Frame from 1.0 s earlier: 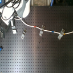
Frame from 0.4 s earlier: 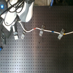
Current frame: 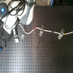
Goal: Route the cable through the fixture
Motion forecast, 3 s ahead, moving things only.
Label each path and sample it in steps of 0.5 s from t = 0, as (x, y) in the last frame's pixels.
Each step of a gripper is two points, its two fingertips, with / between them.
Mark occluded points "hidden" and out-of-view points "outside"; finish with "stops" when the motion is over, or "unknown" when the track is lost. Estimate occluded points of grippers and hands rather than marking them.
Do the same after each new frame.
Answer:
robot's right gripper: (19, 24)/(19, 24) (20, 29)/(20, 28) (21, 32)/(21, 31) (21, 32)/(21, 31) (20, 30)/(20, 30) (20, 31)/(20, 30) (20, 30)/(21, 30)

